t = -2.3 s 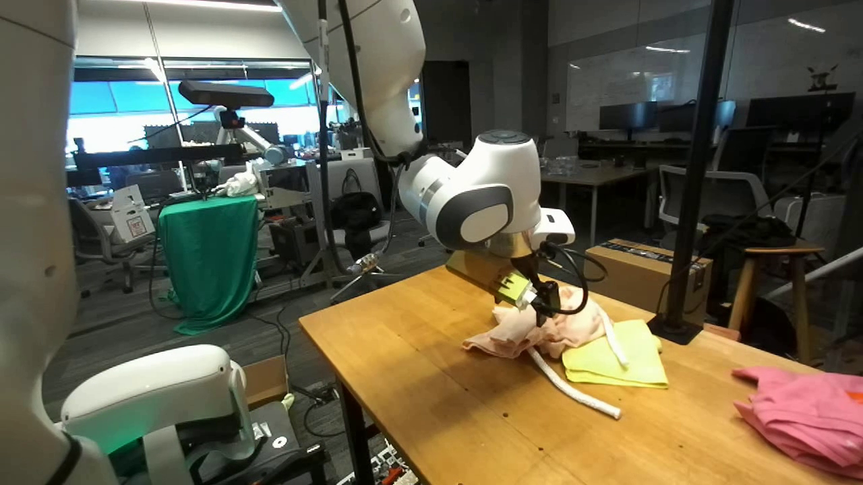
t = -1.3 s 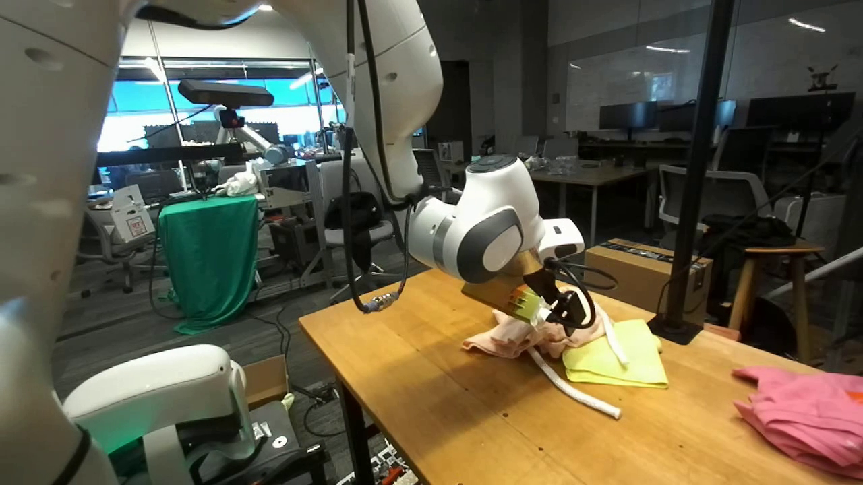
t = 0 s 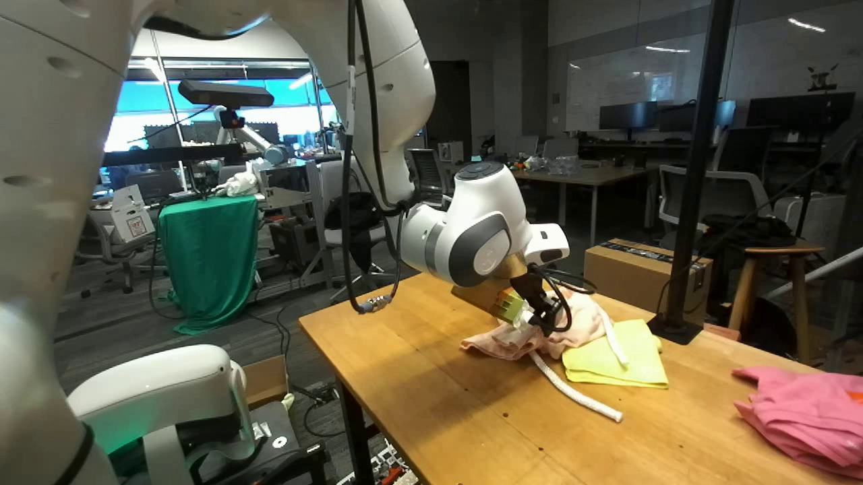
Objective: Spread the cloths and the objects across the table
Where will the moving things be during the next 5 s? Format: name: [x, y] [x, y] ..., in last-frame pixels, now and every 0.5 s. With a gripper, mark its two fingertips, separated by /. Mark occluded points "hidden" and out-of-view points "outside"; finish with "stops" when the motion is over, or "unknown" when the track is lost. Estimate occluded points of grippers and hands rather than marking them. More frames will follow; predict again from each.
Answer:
peach cloth: [537, 326] [540, 325] [552, 319] [577, 310] [600, 291] [605, 265] [587, 258] [538, 283] [491, 309] [446, 333] [438, 337]
gripper: [548, 331]/[526, 321] [544, 325]/[540, 323] [556, 309]/[551, 307] [575, 269]/[570, 267] [594, 228]/[589, 227] [602, 186]/[597, 184] [584, 165]/[579, 163] [482, 206]/[478, 204] [410, 270]/[406, 268] [369, 320]/[362, 315] [397, 320]/[366, 298]

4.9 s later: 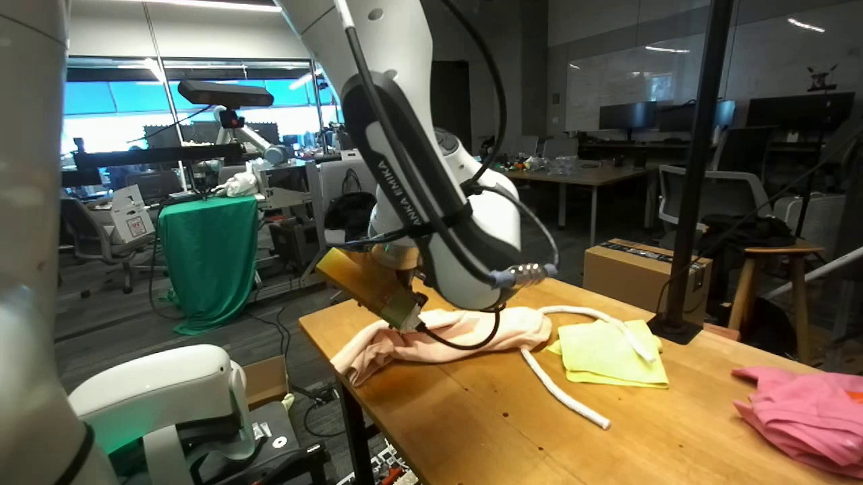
gripper: [389, 324]/[362, 305] [455, 293]/[414, 272] [503, 300]/[463, 284] [515, 327]/[476, 310] [527, 303]/[487, 290] [520, 302]/[481, 287] [519, 302]/[480, 288] [513, 306]/[476, 292] [520, 316]/[482, 304] [529, 325]/[489, 313] [531, 326]/[491, 314]

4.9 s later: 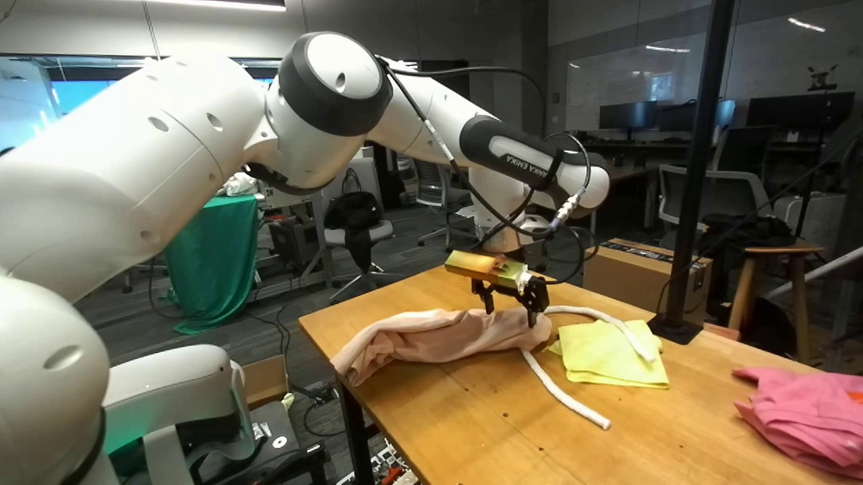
peach cloth: [438, 337] [438, 337] [438, 337] [438, 337] [438, 337] [437, 336] [433, 335] [425, 336] [413, 338] [385, 348] [391, 344]
gripper: [530, 326]/[491, 314] [532, 328]/[492, 316] [532, 336]/[493, 323] [523, 337]/[505, 331] [515, 333]/[513, 332] [514, 326]/[511, 326] [508, 315]/[505, 314] [485, 307]/[483, 307] [457, 310]/[455, 309] [406, 342]/[404, 341] [424, 330]/[406, 325]

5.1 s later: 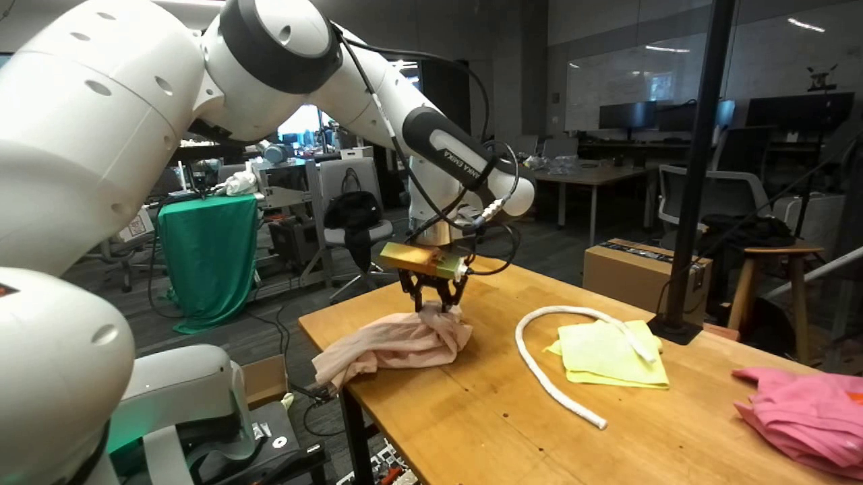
gripper: [441, 318]/[418, 312] [482, 285]/[443, 278] [507, 273]/[469, 268] [545, 280]/[506, 276] [562, 293]/[522, 286] [575, 303]/[534, 292] [580, 318]/[541, 303] [585, 332]/[545, 316] [581, 345]/[541, 327] [589, 354]/[548, 335] [592, 362]/[551, 342]

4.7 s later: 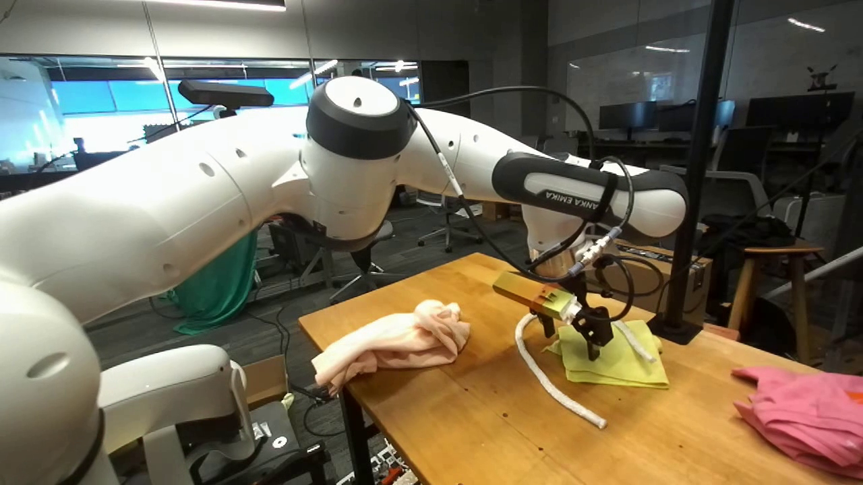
yellow cloth: [611, 354] [612, 356] [615, 356] [620, 353] [625, 346] [633, 322] [644, 300] [652, 305] [660, 309] [670, 332] [670, 368]
gripper: [592, 359]/[550, 339] [593, 364]/[551, 343] [596, 368]/[559, 351] [595, 362]/[581, 356] [601, 348]/[595, 346] [610, 315]/[604, 313] [623, 290]/[616, 289] [633, 284]/[625, 282] [631, 291]/[622, 289] [634, 320]/[625, 316] [633, 352]/[624, 347]

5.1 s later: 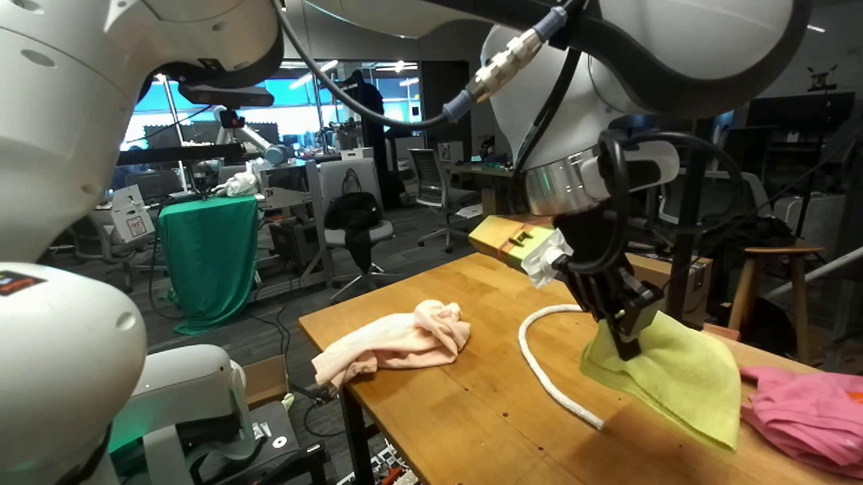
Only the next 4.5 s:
yellow cloth: [669, 376] [627, 402] [593, 416] [560, 428] [536, 441] [518, 447] [501, 455] [484, 464] [477, 467] [477, 467]
gripper: [627, 358]/[619, 353] [589, 379]/[581, 373] [557, 399]/[550, 392] [523, 414]/[517, 406] [505, 425]/[499, 417] [487, 432]/[481, 423] [473, 431]/[468, 423] [483, 446]/[458, 409] [494, 451]/[454, 395] [516, 438]/[472, 381]

